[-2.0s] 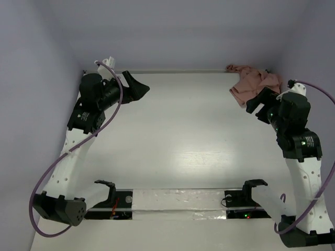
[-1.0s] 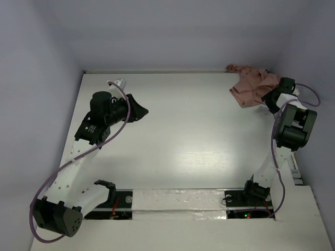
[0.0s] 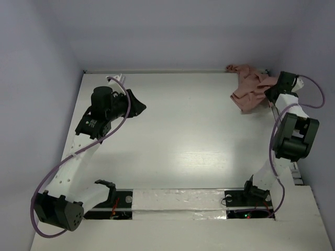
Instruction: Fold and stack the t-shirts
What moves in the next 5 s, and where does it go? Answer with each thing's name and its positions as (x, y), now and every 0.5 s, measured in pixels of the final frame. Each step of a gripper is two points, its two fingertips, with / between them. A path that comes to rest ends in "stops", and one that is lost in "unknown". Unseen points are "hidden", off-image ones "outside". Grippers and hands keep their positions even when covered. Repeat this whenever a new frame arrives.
pink t-shirt: (252, 87) (202, 71) (170, 124) (189, 122) (178, 102) (159, 93) (166, 140) (166, 140) (166, 140) (166, 139) (169, 115)
robot's left gripper: (142, 106)/(146, 106) (138, 91)/(143, 91) (128, 88)/(133, 87) (136, 104)/(140, 103) (128, 76)/(133, 75) (117, 79)/(123, 76) (123, 124)/(130, 120) (126, 127)/(135, 123) (132, 126)/(140, 122) (138, 125)/(139, 124) (131, 85)/(132, 84)
robot's right gripper: (268, 95)/(268, 95) (236, 19)/(236, 19) (216, 108)/(216, 108) (226, 83)/(226, 83) (182, 34)/(182, 34) (200, 70)/(200, 70) (205, 115)/(214, 120) (178, 146)/(188, 144) (155, 143)/(163, 139) (168, 141)/(168, 141) (194, 85)/(194, 85)

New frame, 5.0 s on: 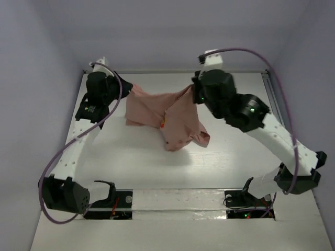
pink t-shirt: (169, 115) (165, 77) (160, 108) (182, 118) (185, 115) (186, 115) (186, 115) (184, 113) (184, 116) (186, 126) (186, 126)
robot's left gripper: (130, 85)/(132, 84) (92, 44)/(93, 43) (122, 48)/(124, 48) (128, 81)/(139, 77) (120, 130)/(126, 125) (125, 126)/(129, 122) (124, 120)/(125, 119) (120, 116)/(121, 115) (113, 101)/(114, 100) (114, 104)/(115, 103) (113, 111)/(115, 110)
robot's right gripper: (194, 85)/(194, 85) (254, 45)/(254, 45) (231, 36)/(231, 36) (222, 62)/(232, 63) (211, 114)/(211, 114) (216, 144)/(219, 145) (216, 148)/(221, 151) (215, 130)/(215, 130) (224, 125)/(224, 125) (216, 124)/(218, 124) (215, 116)/(215, 116)

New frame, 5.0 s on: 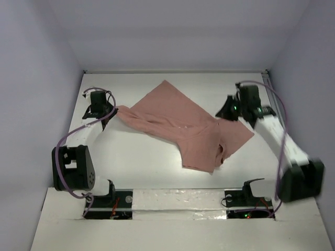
pink t-shirt: (186, 126) (186, 126) (186, 126) (186, 126) (186, 126) (184, 119) (185, 93) (182, 103) (183, 80) (186, 51) (174, 105)
robot's left gripper: (113, 111)/(115, 110) (114, 112)/(116, 111) (116, 117)/(117, 116) (116, 117)/(117, 116) (116, 118)/(117, 117) (114, 80)/(116, 79) (50, 20)/(52, 18) (94, 34)/(95, 33) (113, 35)/(114, 34) (96, 39)/(97, 37) (115, 133)/(116, 132)
robot's right gripper: (215, 116)/(215, 116) (215, 165)/(220, 168) (212, 170)/(217, 174) (210, 170)/(212, 172) (211, 170)/(211, 170) (233, 96)/(233, 96) (324, 52)/(324, 52) (261, 17)/(261, 17) (256, 18)/(256, 18) (258, 41)/(258, 41) (224, 145)/(224, 145)

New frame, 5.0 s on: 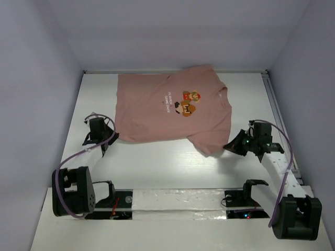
pink t-shirt: (173, 108) (173, 108) (173, 105) (173, 101) (172, 101) (171, 100) (171, 100) (172, 100) (173, 102) (178, 118) (178, 120)
robot's left gripper: (116, 134)/(117, 133) (114, 133)/(115, 132) (115, 123)/(116, 122) (116, 119)/(117, 118) (114, 113)/(115, 111) (109, 114)/(112, 110) (112, 130)/(117, 125) (113, 126)/(115, 124) (112, 127)/(113, 126) (108, 147)/(117, 137) (118, 133)/(121, 130)
robot's right gripper: (224, 147)/(224, 147) (227, 144)/(227, 144) (226, 110)/(226, 110) (217, 90)/(217, 90) (217, 98)/(222, 101) (222, 120)/(228, 123) (226, 123)/(230, 126) (228, 117)/(231, 119) (231, 122)/(231, 122) (237, 147)/(240, 150) (233, 131)/(233, 131)

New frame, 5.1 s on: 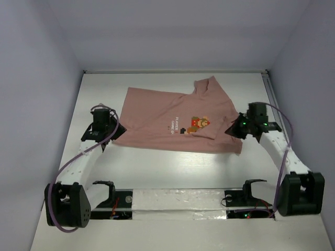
robot's left gripper: (123, 131)/(125, 129) (127, 134)/(130, 132) (121, 132)/(124, 129) (121, 135)/(124, 131) (120, 135)/(124, 132) (119, 130)/(125, 125) (145, 131)/(150, 129) (139, 140)/(143, 137) (133, 140)/(139, 135) (115, 90)/(119, 87) (117, 92)/(123, 89)
robot's right gripper: (226, 132)/(226, 132) (212, 136)/(217, 139) (213, 137)/(215, 139) (208, 136)/(210, 138) (208, 123)/(208, 123) (193, 114)/(199, 117) (193, 139)/(193, 139) (196, 149)/(196, 149) (204, 154)/(204, 154) (199, 130)/(199, 130) (200, 141)/(200, 141)

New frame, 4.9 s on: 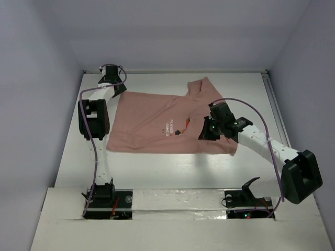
pink t-shirt: (173, 121) (173, 121) (173, 121) (173, 121) (173, 121) (173, 121) (173, 121) (173, 121) (173, 125) (172, 131) (171, 133)
robot's left gripper: (117, 94)/(123, 91) (119, 93)/(125, 90) (122, 92)/(123, 91) (122, 94)/(123, 94) (121, 93)/(122, 93) (122, 93)/(123, 93) (122, 94)/(123, 93) (121, 92)/(122, 92) (111, 99)/(113, 98) (110, 109)/(112, 109) (112, 124)/(114, 123)
robot's right gripper: (199, 138)/(199, 138) (199, 141)/(199, 141) (198, 134)/(201, 134) (208, 83)/(214, 86) (205, 79)/(210, 82) (205, 77)/(209, 81) (208, 79)/(208, 79) (212, 78)/(212, 78) (220, 95)/(220, 95) (225, 112)/(225, 112) (226, 140)/(226, 140)

